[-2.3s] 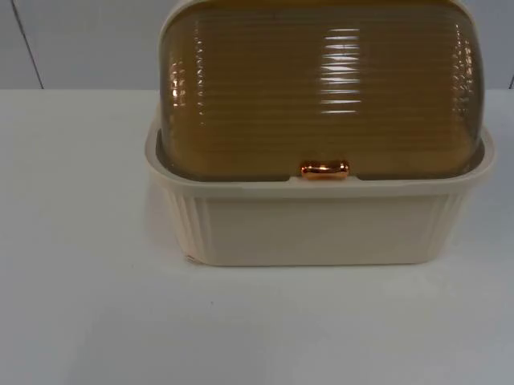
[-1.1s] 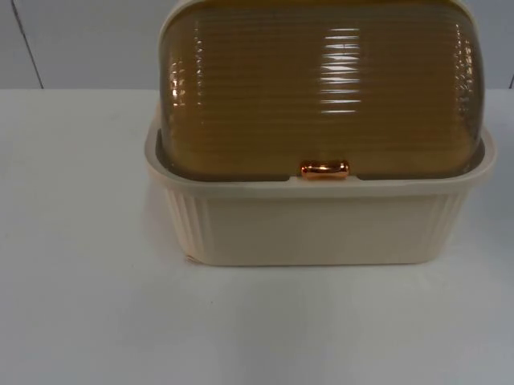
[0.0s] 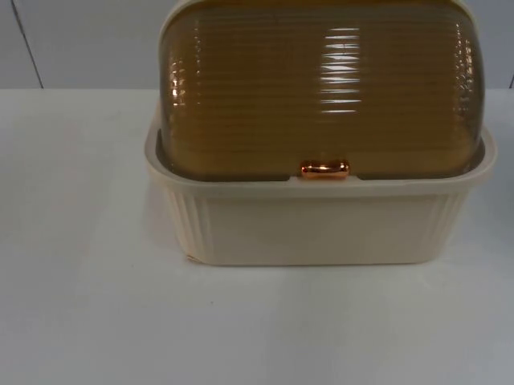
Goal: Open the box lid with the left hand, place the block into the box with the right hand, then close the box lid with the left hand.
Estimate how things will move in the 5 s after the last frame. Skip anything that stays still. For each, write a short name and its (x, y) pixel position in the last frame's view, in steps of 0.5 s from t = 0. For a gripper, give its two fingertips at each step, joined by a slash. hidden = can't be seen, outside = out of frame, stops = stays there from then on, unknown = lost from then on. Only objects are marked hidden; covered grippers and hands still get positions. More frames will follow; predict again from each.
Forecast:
translucent amber box lid: (321, 90) (321, 90) (321, 90) (321, 90) (321, 90) (321, 90) (321, 90) (321, 89) (321, 85) (321, 64) (320, 39)
left gripper: outside outside (312, 186)/(337, 68) (326, 190)/(336, 92) (339, 190)/(334, 122) (326, 180)/(328, 153) (324, 173)/(327, 158) (324, 171)/(326, 157) (324, 166)/(326, 152) (323, 129)/(325, 115) (320, 37)/(322, 22)

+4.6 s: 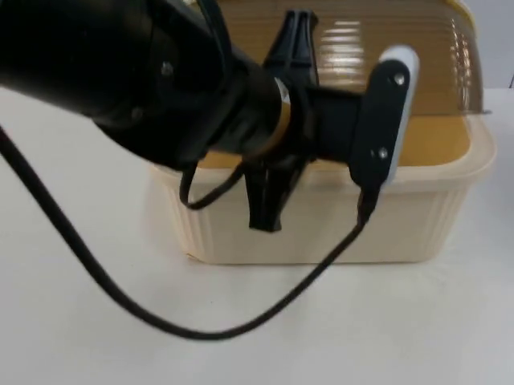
translucent amber box lid: (320, 56) (320, 34) stops
left gripper: (323, 114)/(324, 99) (320, 18)/(321, 3) (313, 28)/(313, 0) outside outside outside outside outside outside outside outside

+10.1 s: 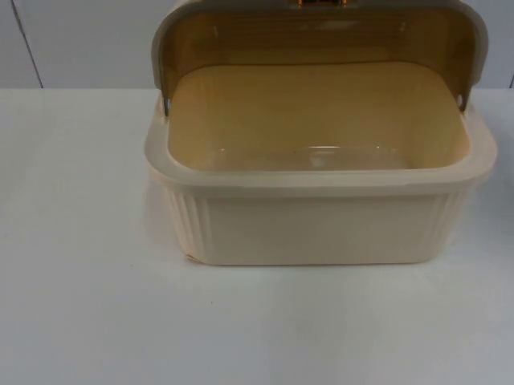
red block: hidden hidden hidden (321, 84) (340, 107) (346, 112) (352, 119) (366, 137) (347, 163) stops
right gripper: outside outside outside (300, 104)/(331, 68) (317, 125)/(346, 91) (319, 126)/(351, 97) (323, 129)/(354, 100) (327, 123)/(355, 94) (311, 112)/(335, 82) (315, 101)/(340, 67) (345, 95)/(373, 55)

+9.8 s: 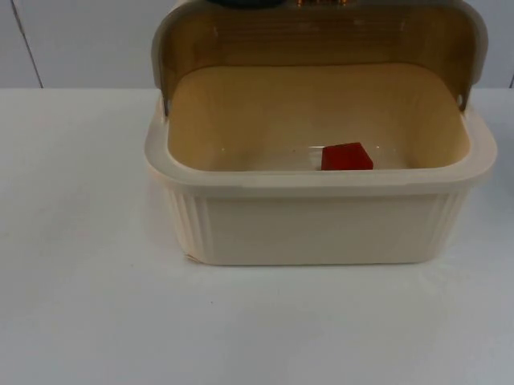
translucent amber box lid: (320, 34) (320, 34) (320, 34) (320, 34) (320, 34) (320, 55) (321, 77) (321, 88) stops
left gripper: outside outside outside outside outside outside (325, 138)/(323, 120) (337, 92)/(325, 47) outside outside outside

